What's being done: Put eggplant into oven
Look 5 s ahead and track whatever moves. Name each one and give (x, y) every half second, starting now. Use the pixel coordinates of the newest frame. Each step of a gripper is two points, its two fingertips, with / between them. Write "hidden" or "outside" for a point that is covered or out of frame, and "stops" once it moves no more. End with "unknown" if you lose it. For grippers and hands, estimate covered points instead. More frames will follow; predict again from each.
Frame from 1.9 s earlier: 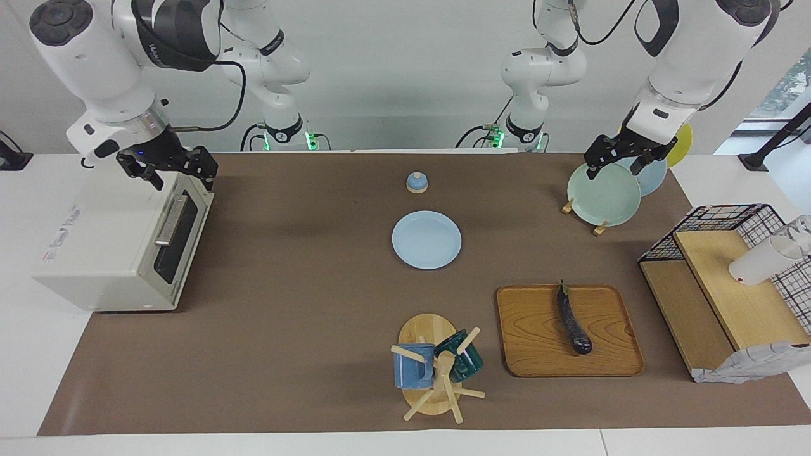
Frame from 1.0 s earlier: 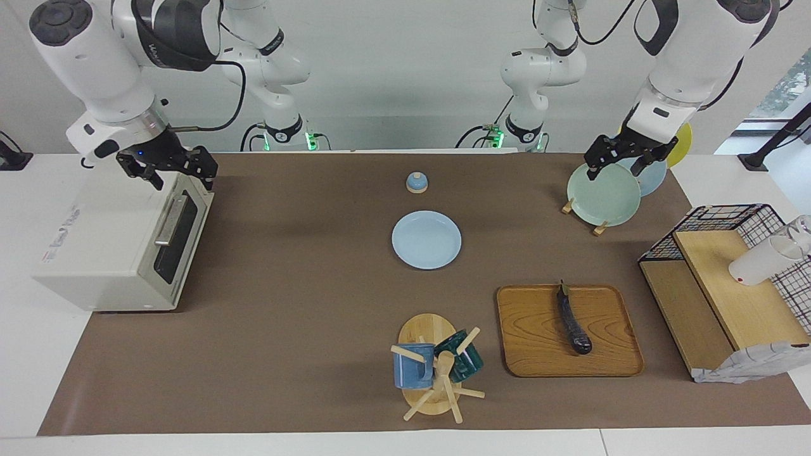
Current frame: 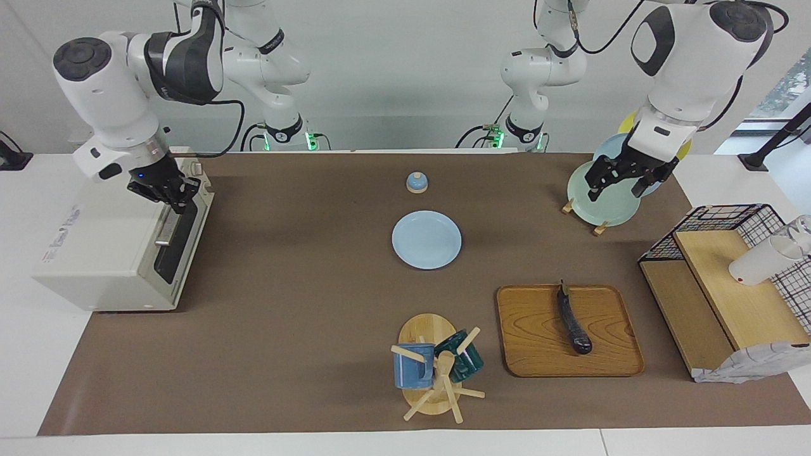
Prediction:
dark purple eggplant: (573, 322) (573, 322) (573, 322) (573, 322) (573, 322) (576, 315) (567, 304) (454, 240) (430, 232) stops
oven door with glass window: (177, 238) (177, 238) (183, 241) (195, 246) (210, 252) (218, 256) stops
robot's left gripper: (589, 222)/(629, 217) (572, 291)/(608, 286) (558, 319)/(595, 318) (555, 321)/(589, 321) (555, 322)/(583, 321) (568, 320)/(579, 319) (527, 270)/(538, 267) (442, 240)/(453, 238) (416, 230)/(426, 228) (419, 234)/(434, 231) (472, 232)/(507, 226)
robot's right gripper: (175, 213)/(175, 213) (172, 215)/(173, 215) (180, 219)/(181, 219) (229, 236)/(229, 236) (248, 253)/(248, 253) (257, 264)/(257, 264) (267, 267)/(267, 267) (263, 263)/(282, 263) (254, 261)/(289, 260) (254, 261)/(289, 260) (278, 255)/(312, 252)

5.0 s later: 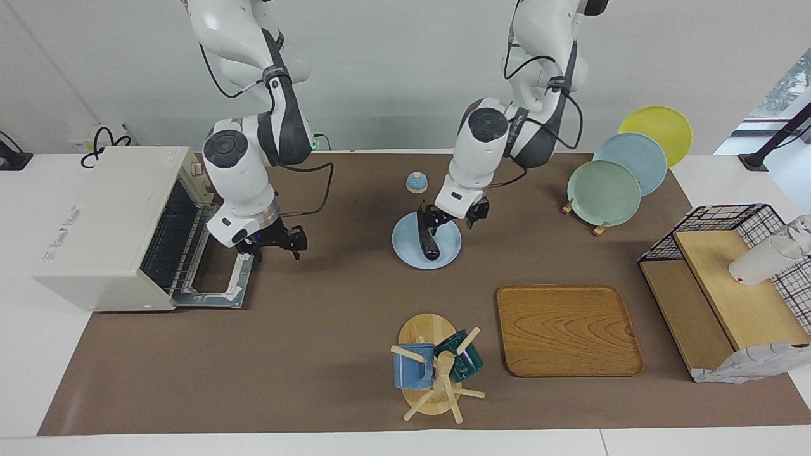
dark purple eggplant: (426, 236) (426, 236) (426, 236) (426, 236) (426, 236) (422, 236) (400, 241) (363, 246) (288, 251) (197, 249) (182, 242)
light blue plate: (426, 239) (426, 239) (426, 239) (426, 239) (426, 239) (422, 239) (404, 246) (374, 250) (308, 252) (217, 254) (199, 245)
robot's left gripper: (464, 233)/(499, 226) (572, 215)/(611, 211) (594, 194)/(634, 192) (591, 186)/(631, 184) (592, 177)/(632, 176) (597, 179)/(638, 177) (599, 180)/(639, 178) (598, 180)/(639, 178) (604, 181)/(646, 177) stops
robot's right gripper: (273, 256)/(307, 254) (385, 229)/(414, 228) (448, 238)/(469, 236) (448, 238)/(468, 236) (446, 239)/(463, 237) (452, 239)/(456, 238) (443, 238)/(444, 238) (385, 245)/(386, 245) (319, 254)/(319, 254) (257, 255)/(258, 255) (242, 248)/(243, 248)

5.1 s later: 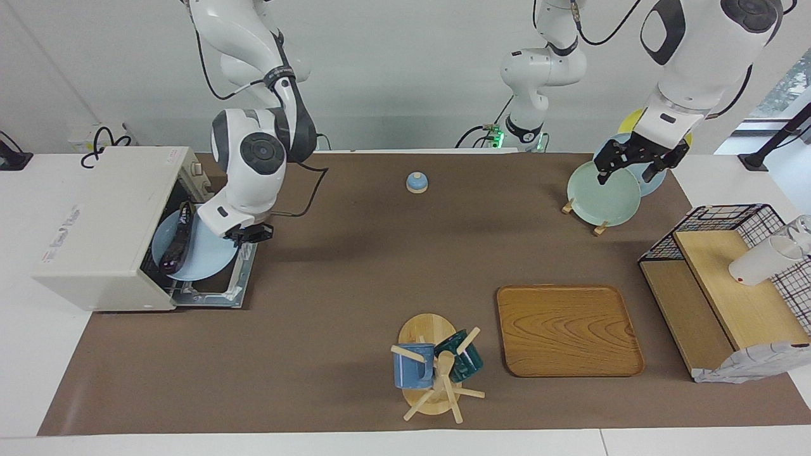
dark purple eggplant: (179, 241) (173, 238) (166, 237) (165, 236) (163, 236) (163, 236) (163, 236) (163, 236) (163, 236) (160, 234) hidden
light blue plate: (195, 243) (189, 241) (183, 239) (181, 239) (180, 238) (180, 238) (180, 238) (180, 238) (180, 238) (174, 237) (162, 236)
oven door with glass window: (219, 257) (219, 257) (219, 257) (219, 257) (219, 257) (219, 257) (219, 257) (219, 257) (219, 257) (215, 255) (202, 249)
robot's right gripper: (238, 246)/(239, 246) (228, 243)/(229, 243) (221, 240)/(222, 241) (213, 240)/(214, 240) (213, 240)/(226, 241) (252, 236)/(254, 236) (266, 251)/(267, 251) (263, 257)/(264, 257) (258, 257)/(258, 257) (253, 253)/(253, 253) (224, 241)/(224, 241)

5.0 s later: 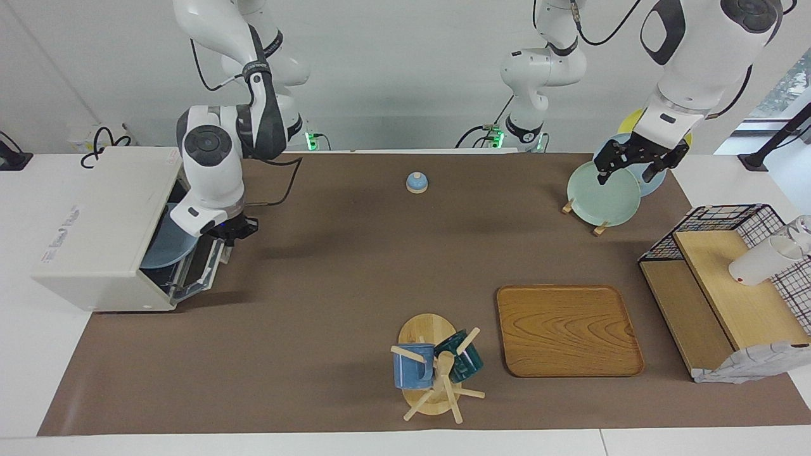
oven door with glass window: (201, 248) (175, 239) stops
robot's right gripper: (221, 240)/(222, 240) (178, 226)/(178, 226) (173, 208)/(183, 208) (165, 200)/(207, 199) (166, 196)/(210, 195) (163, 193)/(208, 194) (156, 193)/(200, 194) (160, 188)/(203, 189) (155, 184)/(199, 186) (151, 183)/(195, 186) (160, 183)/(205, 184)

